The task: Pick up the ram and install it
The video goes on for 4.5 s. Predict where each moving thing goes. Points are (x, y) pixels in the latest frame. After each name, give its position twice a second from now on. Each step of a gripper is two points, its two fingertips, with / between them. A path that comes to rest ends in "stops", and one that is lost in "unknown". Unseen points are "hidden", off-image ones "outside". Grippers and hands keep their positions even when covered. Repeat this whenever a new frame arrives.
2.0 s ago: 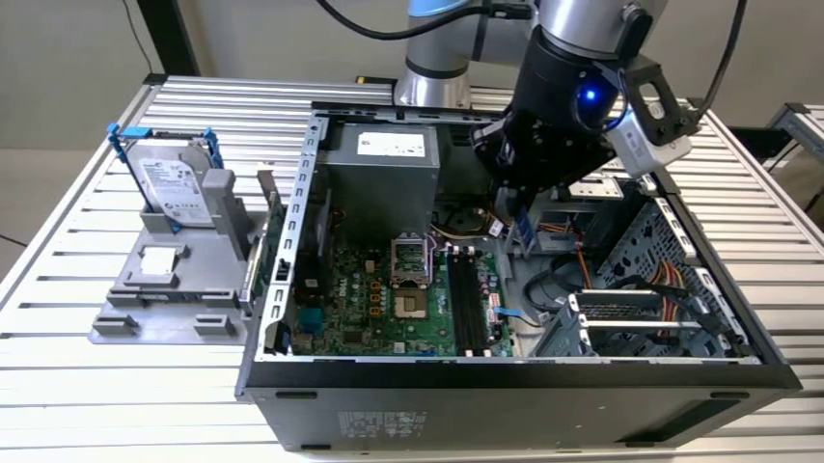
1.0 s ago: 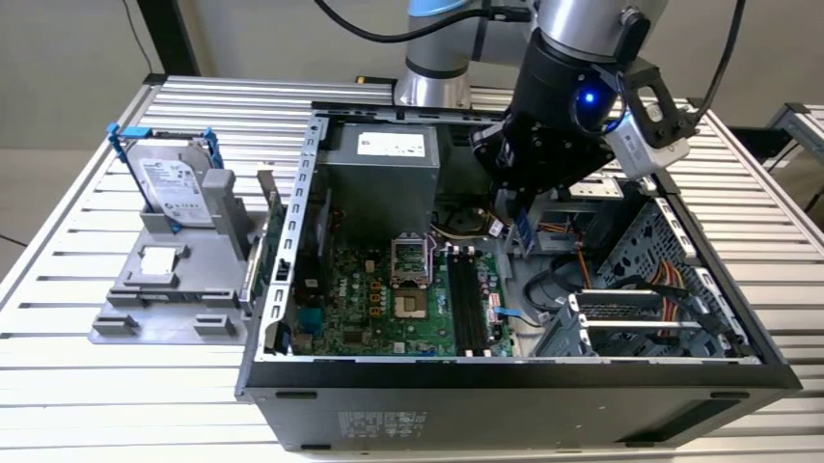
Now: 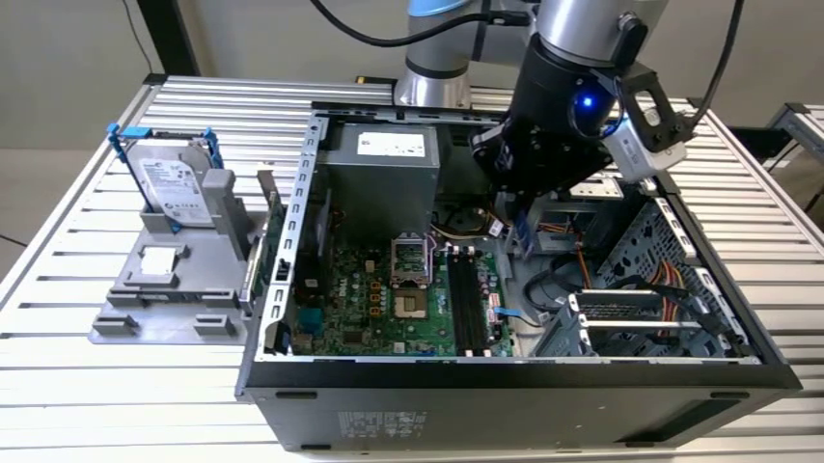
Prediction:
blue RAM stick: (515, 208) (514, 210) (513, 213) (512, 216) (511, 221) (509, 223) (509, 225) stops
gripper: (515, 214)/(515, 214) (515, 216)/(515, 216) (514, 218)/(514, 218) (512, 223)/(512, 223) (510, 228)/(510, 228) (510, 231)/(510, 231) (509, 232)/(509, 232) stops

